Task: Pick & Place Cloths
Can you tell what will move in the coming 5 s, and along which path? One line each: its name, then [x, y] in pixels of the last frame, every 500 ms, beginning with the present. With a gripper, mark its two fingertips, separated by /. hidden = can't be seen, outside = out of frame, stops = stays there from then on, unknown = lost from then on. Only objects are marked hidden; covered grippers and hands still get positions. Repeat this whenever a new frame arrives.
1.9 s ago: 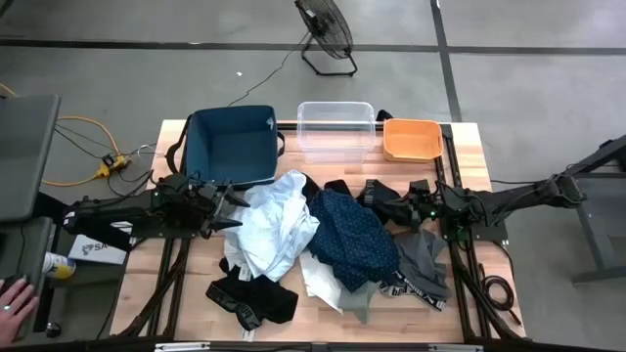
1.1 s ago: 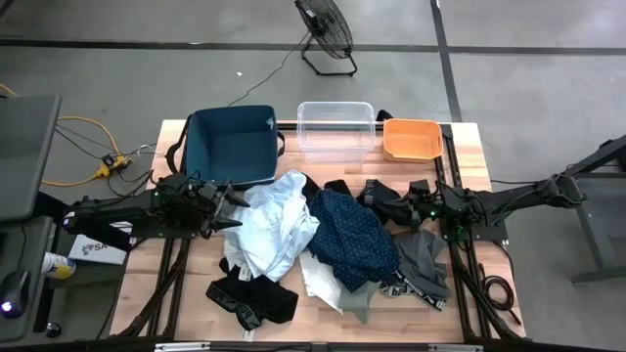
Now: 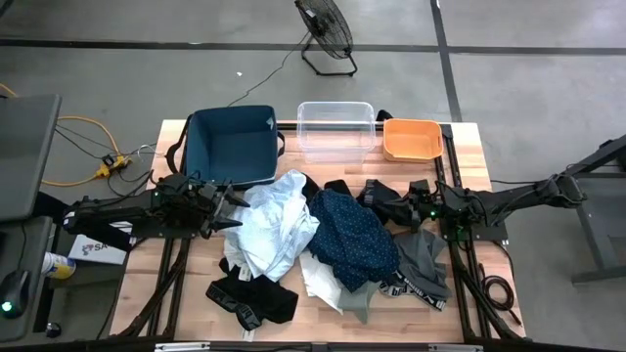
robot's right gripper: [383, 205]/[383, 205] [383, 205]/[383, 205] [383, 206]/[383, 206] [384, 215]/[384, 215] [384, 234]/[380, 220] [373, 236]/[363, 209] [358, 243]/[345, 219] [356, 246]/[346, 224] [351, 240]/[345, 224] [349, 235]/[349, 234] [348, 218]/[348, 217]

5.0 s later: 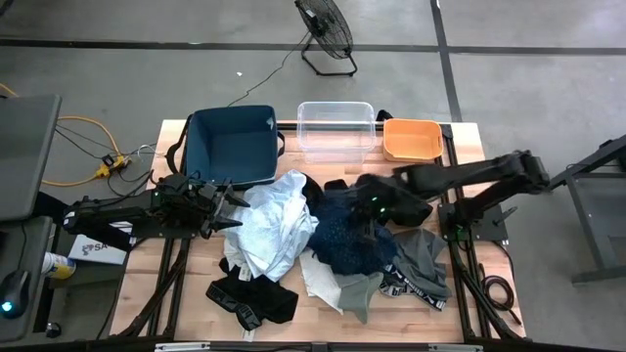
navy dotted boxer shorts: [350, 232] [348, 206] [346, 181] [342, 179] [338, 184] [335, 188] [332, 170] stops
robot's left gripper: [250, 210]/[243, 226] [250, 210]/[243, 226] [250, 209]/[242, 226] [249, 208]/[240, 223] [247, 187]/[241, 198] [260, 173]/[256, 188] [295, 158]/[291, 180] [318, 147]/[314, 171] [330, 152]/[321, 183] [337, 148]/[331, 177] [342, 154]/[335, 179]
robot's right gripper: [348, 218]/[348, 217] [364, 173]/[364, 173] [371, 149]/[371, 148] [375, 142]/[375, 141] [367, 145]/[367, 144] [351, 152]/[351, 151] [354, 131]/[354, 131] [350, 131]/[350, 130] [343, 125]/[343, 124] [327, 130]/[327, 129] [324, 132]/[325, 131]

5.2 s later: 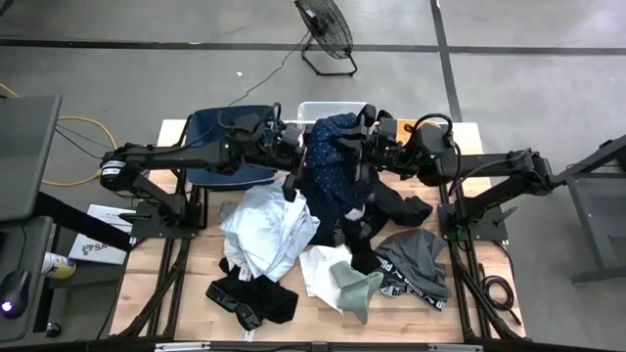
navy dotted boxer shorts: [334, 165] [335, 166] [333, 166] [314, 152] [267, 121] [237, 124] [231, 141] [233, 150] [229, 154] stops
robot's left gripper: [344, 159]/[338, 180] [342, 166]/[341, 170] [339, 169]/[338, 171] [314, 140]/[314, 142] [263, 100]/[264, 102] [237, 105]/[238, 106] [240, 122]/[241, 124] [233, 132]/[234, 134] [229, 146]/[230, 146] [237, 154]/[238, 154] [237, 151]/[245, 154]
robot's right gripper: [324, 132]/[324, 131] [325, 131]/[326, 131] [331, 138]/[332, 125] [362, 139]/[365, 114] [361, 147]/[366, 123] [360, 144]/[366, 121] [358, 146]/[365, 123] [356, 149]/[364, 128] stops

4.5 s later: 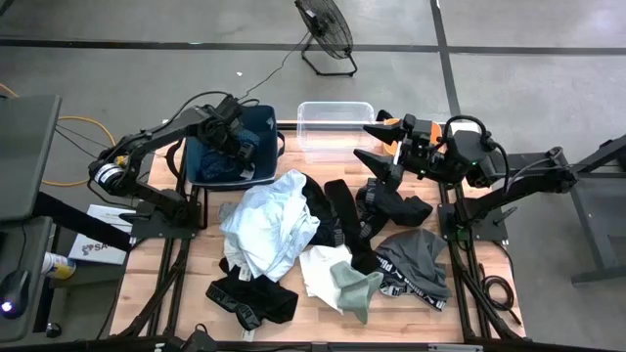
robot's left gripper: [237, 154]/[238, 154] [237, 151]/[245, 154] [239, 135]/[253, 140] [244, 151]/[257, 157] [246, 188]/[261, 196] [251, 210]/[267, 220] [258, 216]/[273, 227] [254, 217]/[268, 229] [252, 223]/[265, 233] [259, 228]/[259, 229] [267, 225]/[268, 225]
robot's right gripper: [356, 150]/[363, 128] [355, 151]/[363, 130] [350, 178]/[360, 158] [353, 215]/[359, 195] [378, 219]/[379, 199] [394, 222]/[391, 202] [398, 229]/[394, 208] [399, 229]/[395, 208] [398, 226]/[396, 207] stops

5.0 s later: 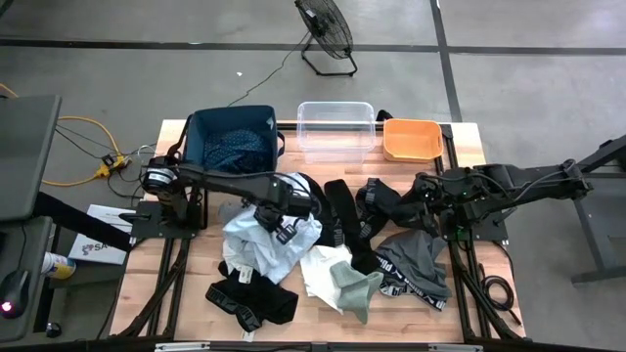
light blue boxer shorts: [273, 229] [274, 228] [273, 214] [305, 172] [272, 125] [265, 127] [247, 122] [234, 124] [232, 139] [234, 151] [234, 147]
robot's left gripper: [267, 225]/[268, 225] [273, 221]/[273, 221] [277, 203]/[277, 203] [287, 160]/[287, 161] [266, 113]/[266, 113] [254, 110]/[254, 110] [226, 108]/[226, 109] [214, 107]/[214, 108] [213, 143]/[214, 143] [229, 150]/[230, 150] [231, 143]/[232, 143]
robot's right gripper: [396, 223]/[395, 204] [397, 224]/[395, 204] [397, 224]/[395, 204] [397, 223]/[395, 204] [396, 222]/[395, 202] [395, 219]/[395, 199] [394, 216]/[395, 196] [393, 212]/[395, 193] stops

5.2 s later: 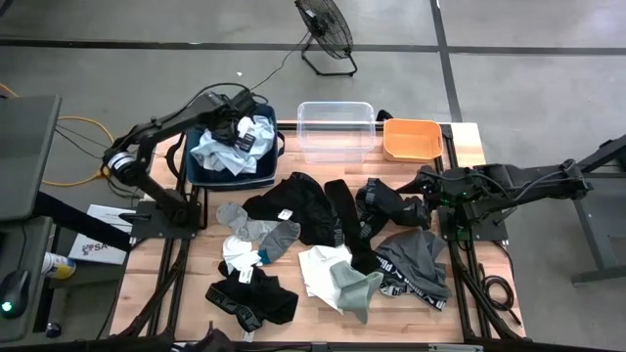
robot's left gripper: [227, 141]/[228, 141] [233, 152]/[234, 152] [233, 157]/[234, 157] [225, 145]/[236, 150] [228, 140]/[239, 145] [240, 162]/[240, 162] [237, 165]/[237, 165] [242, 169]/[242, 169] [244, 161]/[244, 161] [252, 151]/[258, 157] [273, 143]/[279, 151]

